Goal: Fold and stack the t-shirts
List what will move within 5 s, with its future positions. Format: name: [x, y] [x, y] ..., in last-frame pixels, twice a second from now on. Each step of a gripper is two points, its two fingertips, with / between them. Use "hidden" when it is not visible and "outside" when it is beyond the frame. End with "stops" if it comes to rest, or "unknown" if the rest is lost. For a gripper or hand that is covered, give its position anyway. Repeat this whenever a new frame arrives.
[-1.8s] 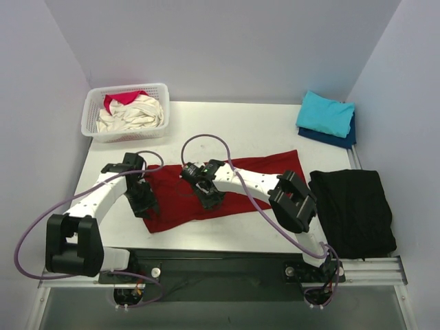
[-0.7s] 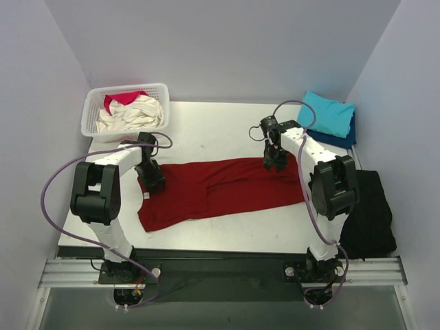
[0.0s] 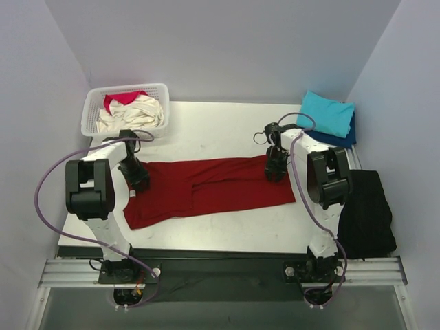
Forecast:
dark red t-shirt: [206, 189] [205, 189] [203, 189] [201, 189] [202, 191] [211, 198] [223, 197] [236, 191] [250, 185] [255, 183] [250, 184]
robot's left gripper: [141, 192]/[148, 188] [135, 192]/[141, 188] [133, 190]/[138, 186] [135, 177]/[141, 173] [137, 186]/[143, 183] [139, 189]/[146, 186] [158, 188]/[165, 186] [185, 158]/[192, 157] [217, 135]/[225, 133] [220, 123]/[229, 120] [200, 107]/[209, 105]
robot's right gripper: [272, 180]/[276, 181] [281, 180]/[284, 181] [292, 173]/[295, 174] [270, 163]/[273, 163] [265, 183]/[268, 183] [275, 210]/[279, 210] [272, 231]/[275, 230] [270, 224]/[275, 224] [271, 214]/[276, 215] [269, 216]/[274, 215] [252, 221]/[256, 218]

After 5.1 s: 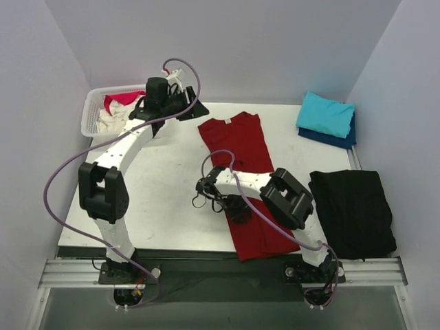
dark red t-shirt: [248, 184] [237, 178] [235, 176] stops
robot's left gripper: [198, 111]/[208, 109] [188, 117]/[199, 116] [182, 130]/[194, 128] [167, 190]/[185, 189] [175, 212]/[195, 211] [176, 217]/[194, 214] [186, 229]/[197, 227] [189, 235]/[199, 232] [191, 239]/[200, 236] [193, 238]/[200, 236] [195, 236]/[202, 234]
robot's right gripper: [247, 220]/[250, 217] [218, 205]/[222, 202] [233, 191]/[239, 189] [261, 218]/[279, 215] [260, 223]/[277, 222] [259, 230]/[276, 229] [258, 236]/[271, 235] [260, 238]/[265, 238] [255, 238]/[265, 237] [253, 241]/[259, 241] [254, 244]/[260, 243]

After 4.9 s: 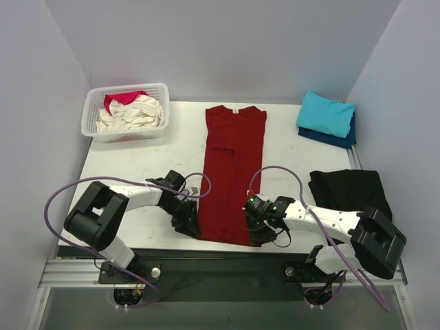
dark red t-shirt: [232, 175] [232, 175] [231, 177] [230, 183] [230, 181] [232, 172] [232, 165] [231, 161] stops
robot's left gripper: [195, 237]/[201, 235] [199, 235]/[201, 234] [197, 234]/[197, 234] [192, 241]/[192, 241] [192, 240]/[192, 240] [206, 198]/[206, 198] [206, 171]/[206, 171] [202, 159]/[207, 157] [198, 152]/[207, 149] [188, 186]/[197, 184] [191, 189]/[199, 186]
robot's right gripper: [254, 244]/[260, 243] [256, 243]/[257, 243] [257, 245]/[257, 245] [256, 252]/[256, 252] [257, 246]/[257, 246] [266, 207]/[266, 207] [258, 180]/[258, 180] [256, 162]/[264, 161] [249, 157]/[257, 156] [252, 191]/[262, 190] [249, 199]/[258, 199]

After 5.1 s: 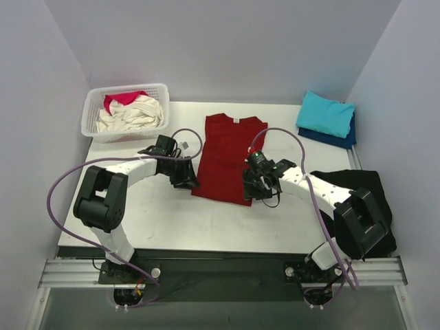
dark red t-shirt: [230, 159] [230, 159] [230, 159] [228, 164] [227, 177] [225, 189] [223, 188] [222, 191] [222, 188] [224, 184] [223, 167]
robot's left gripper: [192, 187]/[200, 185] [192, 193]/[198, 190] [194, 194]/[197, 192] [197, 198]/[197, 198] [189, 207]/[189, 207] [184, 213]/[184, 213] [179, 200]/[179, 200] [176, 201]/[176, 201] [182, 183]/[182, 183] [195, 161]/[195, 161] [195, 133]/[195, 133]
robot's right gripper: [248, 198]/[256, 198] [248, 203]/[256, 204] [247, 203]/[253, 203] [248, 205]/[248, 205] [255, 218]/[255, 218] [259, 224]/[259, 224] [257, 211]/[257, 211] [255, 216]/[255, 216] [257, 195]/[257, 195] [251, 171]/[252, 171] [257, 153]/[257, 153]

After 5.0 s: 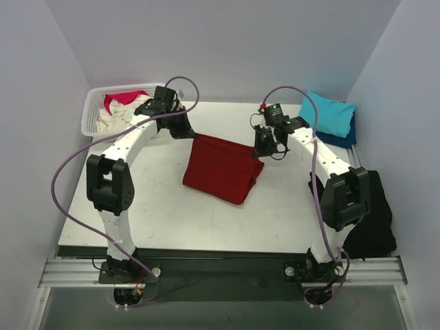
dark red t-shirt: [223, 168] [229, 154] [227, 159] [216, 186] [211, 189] [213, 176] [218, 175] [219, 175] [217, 174] [212, 171] [211, 169]
robot's left gripper: [195, 136]/[195, 136] [200, 116]/[200, 116] [185, 146]/[185, 146] [171, 200]/[171, 200] [170, 195]/[170, 195] [188, 149]/[188, 149] [192, 144]/[205, 139] [183, 133]/[201, 129] [177, 165]/[195, 161] [175, 174]/[194, 170] [175, 176]/[194, 172]
robot's right gripper: [256, 155]/[256, 155] [264, 128]/[264, 128] [255, 171]/[255, 171] [248, 207]/[248, 207] [243, 208]/[243, 208] [246, 169]/[246, 169] [253, 165]/[259, 166] [241, 171]/[257, 173] [239, 183]/[255, 185] [231, 177]/[242, 181] [232, 174]/[233, 174]

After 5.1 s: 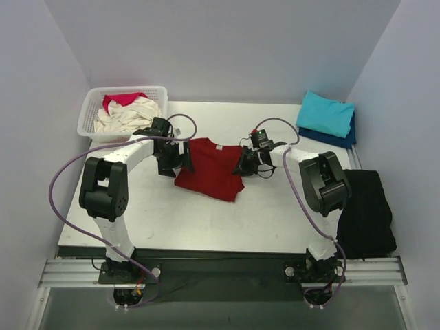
dark red t-shirt: [212, 169] [248, 155] [253, 144] [268, 127] [280, 114] [304, 105] [314, 110] [329, 110] [341, 108] [337, 116] [339, 120]
robot's left gripper: [175, 176]/[194, 171] [175, 172]/[194, 167] [176, 169]/[195, 164] [184, 173]/[203, 168] [186, 173]/[204, 168] [187, 175]/[206, 171] [189, 177]/[208, 173] [191, 179]/[210, 175] stops
robot's right gripper: [235, 174]/[236, 174] [267, 150]/[268, 151] [271, 135]/[272, 135] [285, 120]/[286, 120] [299, 105]/[300, 105] [317, 90]/[318, 90] [339, 105]/[340, 106] [358, 109]/[359, 110] [366, 100]/[372, 103] [347, 100]/[361, 106] [312, 103]/[325, 109]

